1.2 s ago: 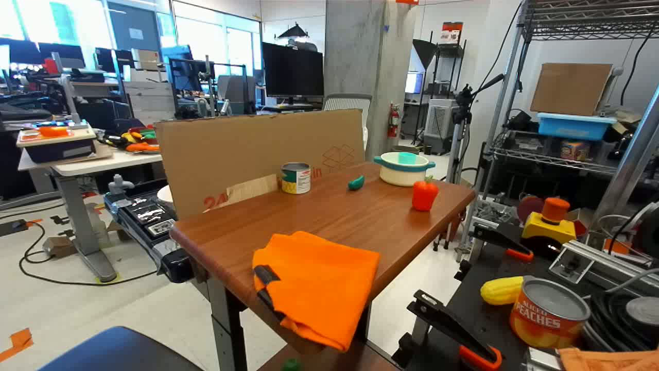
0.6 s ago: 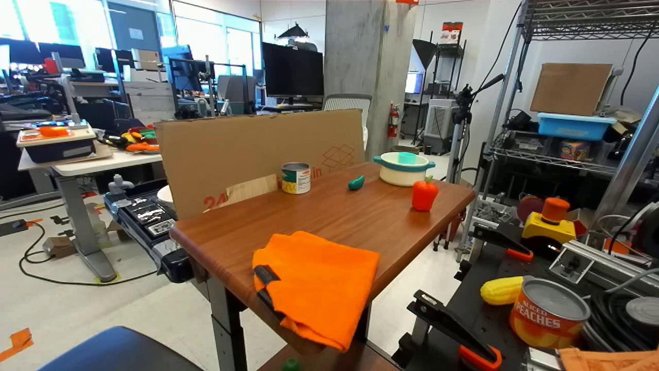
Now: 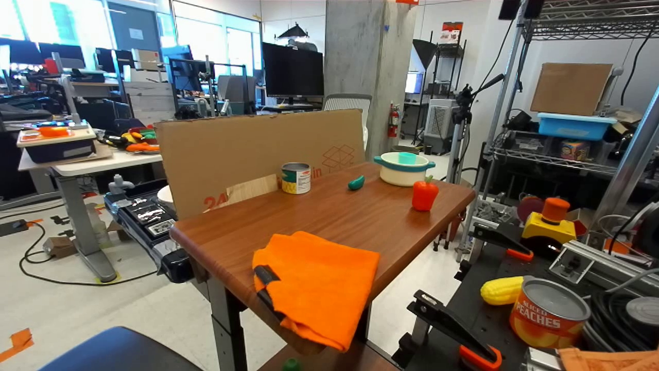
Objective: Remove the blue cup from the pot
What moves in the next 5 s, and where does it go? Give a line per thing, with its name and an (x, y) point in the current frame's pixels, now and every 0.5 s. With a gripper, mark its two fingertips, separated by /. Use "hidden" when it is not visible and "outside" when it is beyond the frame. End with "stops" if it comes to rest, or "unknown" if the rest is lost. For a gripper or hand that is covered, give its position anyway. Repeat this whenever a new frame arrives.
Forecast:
light blue cup: (407, 165) (407, 165) (407, 165) (407, 165) (407, 165) (407, 165) (408, 164) (428, 153) (448, 142) (459, 152) (458, 173)
gripper: (530, 19)/(507, 21) (480, 70)/(455, 75) (449, 104)/(425, 109) (430, 130)/(408, 137) (424, 145)/(405, 153) (417, 154)/(399, 162) (415, 160)/(406, 165) (426, 144)/(421, 148) (449, 126)/(447, 130) (474, 149)/(473, 154) (467, 170)/(465, 175)

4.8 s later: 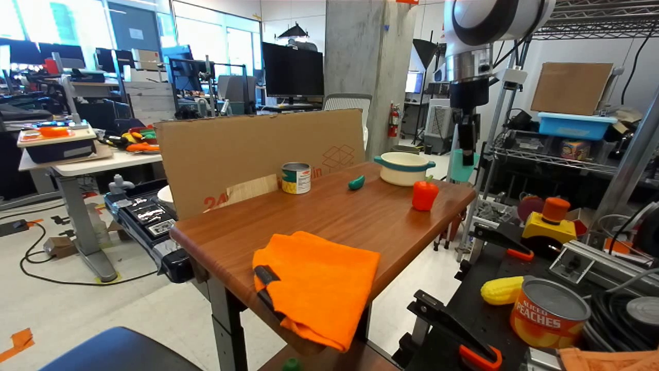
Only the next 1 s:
light blue cup: (462, 166) (453, 183) (448, 182)
gripper: (470, 161)/(469, 166) (460, 177)/(457, 183) (467, 170)/(462, 180)

